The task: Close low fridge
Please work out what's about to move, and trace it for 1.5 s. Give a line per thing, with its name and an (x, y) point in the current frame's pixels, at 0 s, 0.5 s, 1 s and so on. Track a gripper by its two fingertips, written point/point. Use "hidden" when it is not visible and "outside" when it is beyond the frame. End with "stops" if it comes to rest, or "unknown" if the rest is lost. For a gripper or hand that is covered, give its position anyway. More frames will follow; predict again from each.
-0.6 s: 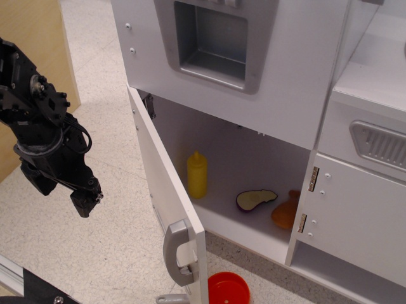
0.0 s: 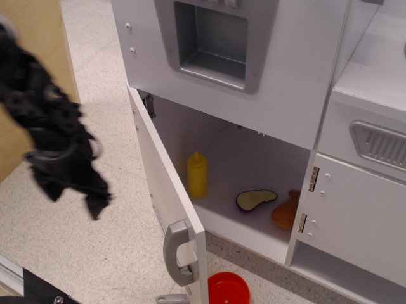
white lower fridge door: (171, 206) (177, 204) (200, 195) (219, 187)
black robot gripper: (55, 200)/(95, 219) (105, 195)/(145, 210) (133, 190)/(174, 200) (156, 186)/(197, 193)

